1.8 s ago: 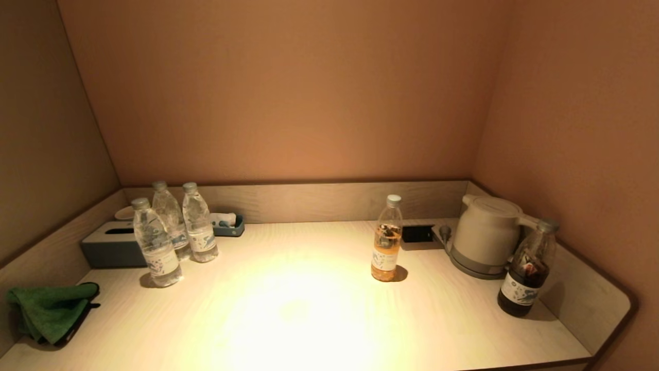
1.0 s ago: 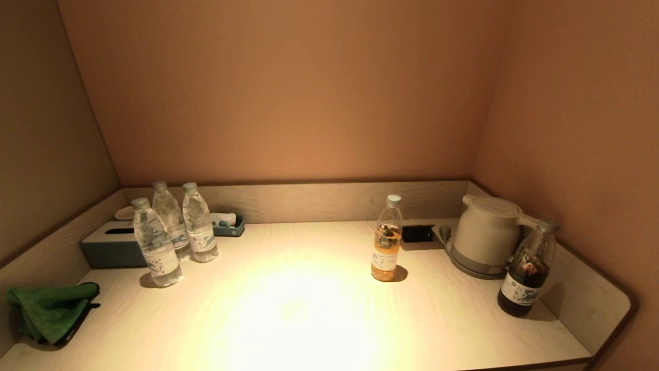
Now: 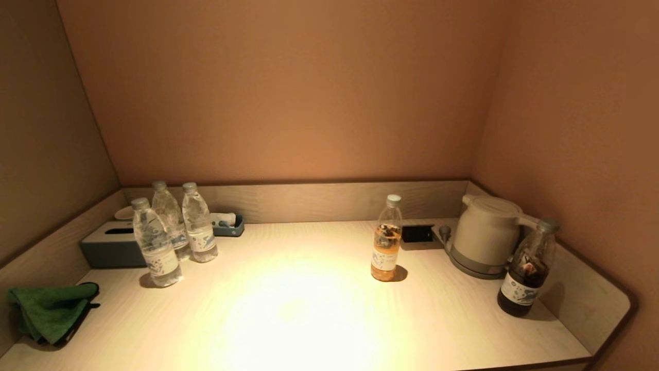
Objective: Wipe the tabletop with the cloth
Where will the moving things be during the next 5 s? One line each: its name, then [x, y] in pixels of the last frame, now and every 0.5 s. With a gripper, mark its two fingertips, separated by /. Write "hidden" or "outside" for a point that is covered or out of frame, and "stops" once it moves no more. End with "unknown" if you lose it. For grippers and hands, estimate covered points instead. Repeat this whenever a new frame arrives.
green cloth: [53, 311] [53, 311] [53, 311] [53, 311] [53, 311] [53, 311] [53, 310] [54, 309] [54, 308] [80, 273] [150, 280]
robot's left gripper: outside [24, 279]/[26, 278] [56, 294]/[58, 293] [42, 296]/[66, 287] [20, 292]/[71, 271] [24, 299]/[80, 274] [36, 305]/[92, 279] [55, 298]/[80, 287] [65, 288]/[69, 286] [85, 245]/[90, 243] [176, 238]/[180, 238]

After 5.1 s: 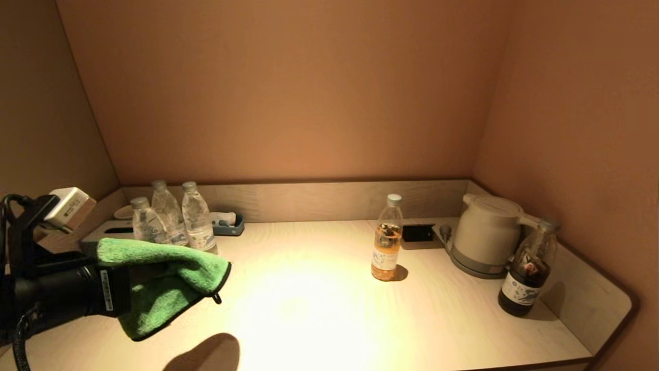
green cloth: [161, 282] [228, 288] [256, 301] [272, 312] [274, 318] [296, 317] [312, 327] [288, 320] [283, 297] [303, 286] [330, 308]
robot's left gripper: [187, 243]/[191, 243] [247, 252]/[251, 254] [279, 264]/[282, 266] [282, 280]/[285, 282] [274, 293]/[278, 295] [308, 284]/[311, 286] [318, 316]/[322, 319] [274, 302]/[277, 304] [269, 258]/[272, 259] [291, 252]/[294, 253] [326, 281]/[329, 283]

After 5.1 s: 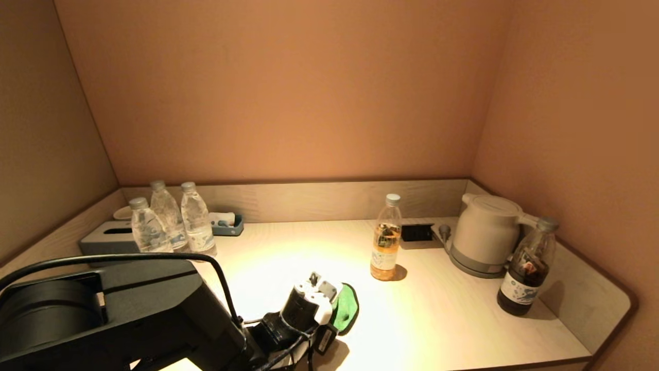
green cloth: [334, 311] [275, 323] [264, 298] [290, 290] [275, 296] [207, 301] [138, 307] [64, 256] [24, 212] [22, 213] [35, 236]
robot's left gripper: [327, 282]/[330, 284] [261, 315]/[264, 317] [244, 270]/[247, 272] [288, 254]/[291, 256] [311, 275]/[314, 278] [245, 291]/[249, 293] [146, 285]/[151, 287] [53, 228]/[60, 228] [2, 177]/[10, 177] [37, 178]/[43, 177] [62, 206]/[68, 204]

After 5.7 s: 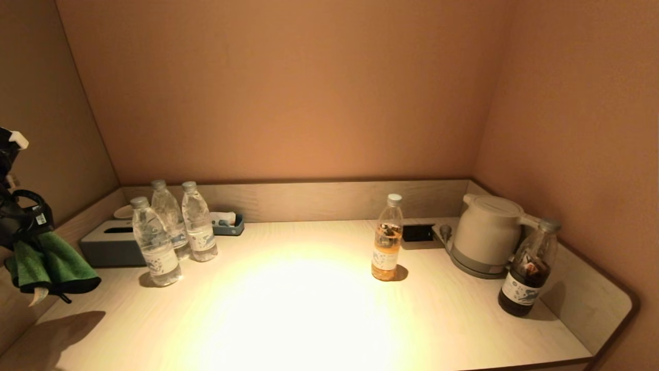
green cloth: [53, 267] [59, 274] [65, 282] [68, 295] [69, 313] stops
robot's left gripper: [61, 236]/[66, 234] [74, 249]/[79, 247] [74, 256]/[79, 254] [74, 257]/[82, 254] [54, 262]/[93, 246] [43, 262]/[95, 240] [53, 247]/[70, 240] [56, 227]/[58, 226] [65, 191]/[67, 190] [40, 161]/[41, 161] outside

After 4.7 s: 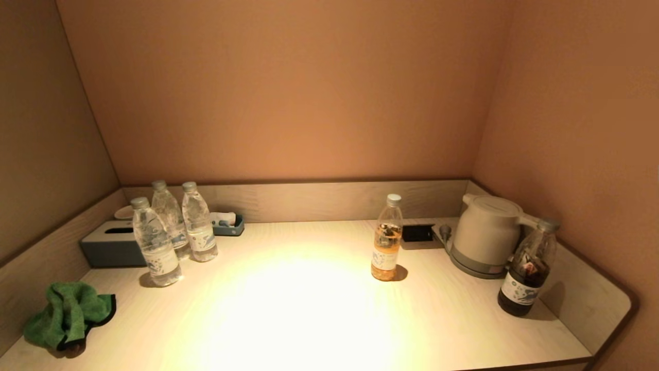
robot's left gripper: [18, 159]/[19, 159] outside outside outside outside outside outside outside outside outside outside

